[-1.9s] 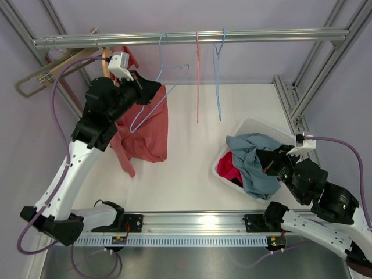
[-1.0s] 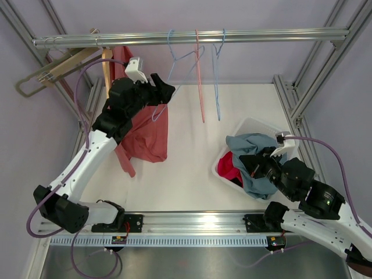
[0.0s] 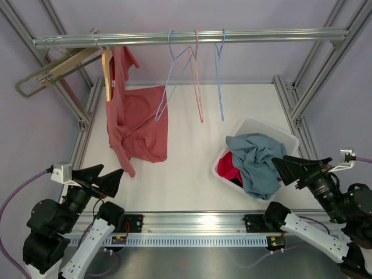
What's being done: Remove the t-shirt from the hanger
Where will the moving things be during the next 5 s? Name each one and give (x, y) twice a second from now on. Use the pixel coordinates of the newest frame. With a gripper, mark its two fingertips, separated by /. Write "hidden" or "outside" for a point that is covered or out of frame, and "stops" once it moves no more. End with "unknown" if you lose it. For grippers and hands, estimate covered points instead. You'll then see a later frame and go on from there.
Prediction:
salmon red t-shirt: (136, 116) (136, 116) (136, 116) (136, 116) (136, 116) (136, 116) (139, 113) (140, 117) (142, 117) (138, 119) (131, 129)
light wooden hanger: (110, 70) (110, 70) (110, 70) (110, 70) (110, 70) (107, 70) (121, 70) (132, 73) (135, 70) (119, 75) (96, 93)
left gripper: (103, 166)/(123, 170) (112, 115)/(128, 125) (109, 69)/(124, 90) (105, 55)/(120, 82) (109, 70)/(120, 94) (110, 86)/(116, 95) (118, 84)/(121, 88) (122, 82)/(124, 85) (125, 81)/(127, 83) (113, 90)/(115, 92) (94, 115)/(98, 117)
right gripper: (271, 159)/(284, 156) (229, 157)/(245, 149) (211, 158)/(226, 149) (209, 163)/(224, 153) (206, 165)/(220, 154) (205, 167)/(218, 155) (205, 167)/(218, 156) (203, 167)/(216, 156) (202, 167)/(215, 156) (184, 174)/(197, 161) (117, 205)/(133, 181)

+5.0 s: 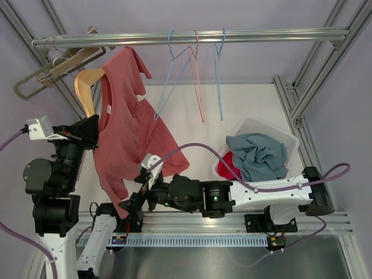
salmon red t-shirt: (131, 129) (126, 127) (123, 123) (127, 108) (150, 118) (154, 125) (155, 130) (206, 112) (269, 103) (258, 132) (258, 149)
light wooden hanger: (97, 93) (83, 99) (81, 100) (85, 107) (90, 132) (97, 140) (97, 142) (101, 131) (105, 127) (106, 125) (112, 121)
left gripper: (95, 115)/(99, 116) (82, 122)/(87, 124) (75, 120)/(80, 122) (74, 128)/(79, 130) (73, 164)/(79, 167) (76, 173)/(84, 177) (76, 174)/(83, 179) (77, 165)/(84, 168) (82, 157)/(89, 159) (85, 152)/(91, 154) (93, 141)/(100, 143)
right gripper: (119, 205)/(135, 180) (98, 210)/(107, 199) (113, 219)/(119, 212) (141, 204)/(143, 200) (175, 132)/(178, 128) (154, 127)/(166, 106) (168, 134)/(172, 126) (221, 116)/(224, 112) (288, 65)/(291, 61) (267, 110)/(270, 106) (266, 161)/(268, 148)

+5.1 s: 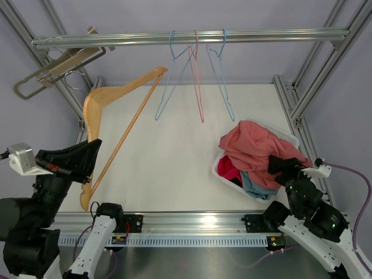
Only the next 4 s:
light wooden hanger: (113, 120) (109, 121) (107, 118) (114, 106) (126, 86) (131, 80) (132, 78) stops
left gripper: (95, 138)/(102, 141) (95, 137)/(101, 139) (95, 133)/(101, 135) (106, 111)/(110, 112) (121, 84)/(124, 86) (125, 80)/(129, 83) (122, 86)/(135, 92) (117, 112)/(137, 120) (115, 144)/(135, 151)
right gripper: (268, 171)/(270, 156) (259, 141)/(262, 136) (245, 156)/(250, 152) (251, 142)/(276, 138) (256, 141)/(277, 142) (250, 145)/(270, 144) (244, 146)/(264, 144) (252, 148)/(270, 144) (264, 152)/(282, 145)

